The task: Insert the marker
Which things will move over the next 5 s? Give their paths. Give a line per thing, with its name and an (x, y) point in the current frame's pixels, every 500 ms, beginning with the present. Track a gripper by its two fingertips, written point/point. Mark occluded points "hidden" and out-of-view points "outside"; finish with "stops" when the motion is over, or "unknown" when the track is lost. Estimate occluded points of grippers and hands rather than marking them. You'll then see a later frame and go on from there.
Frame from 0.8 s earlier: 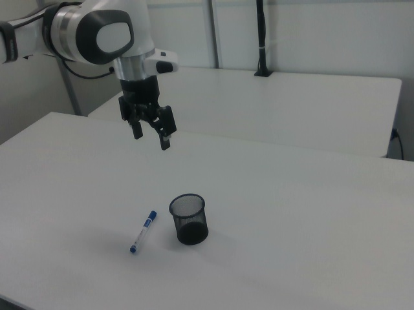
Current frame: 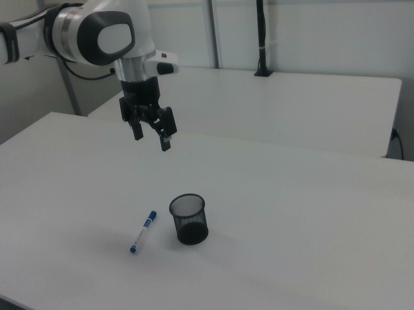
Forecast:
blue and white marker: (144, 232) (144, 232) (144, 232) (144, 232) (144, 232) (144, 232) (144, 232) (143, 231) (139, 231) (137, 228) (142, 211)
gripper: (166, 149)/(141, 139) (166, 149)/(141, 139) (166, 152)/(141, 142) (165, 171)/(139, 162) (162, 195)/(136, 188) (156, 209)/(131, 202) (156, 219)/(136, 215) (154, 221)/(138, 218) (150, 220)/(143, 219) (149, 220)/(145, 219) (154, 206)/(149, 205)

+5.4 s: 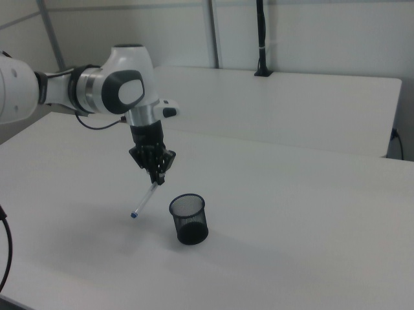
blue and white marker: (147, 196) (159, 184) (171, 177) (184, 185) (194, 191) (194, 195) (193, 201) (188, 212) stops
gripper: (161, 184)/(157, 183) (170, 168)/(165, 166) (184, 162)/(179, 161) (208, 168)/(203, 167) (209, 177)/(204, 176) (209, 182)/(204, 180) (210, 183)/(202, 181) (212, 187)/(192, 179) (205, 171)/(180, 162) (188, 152)/(161, 144) (189, 147)/(162, 138)

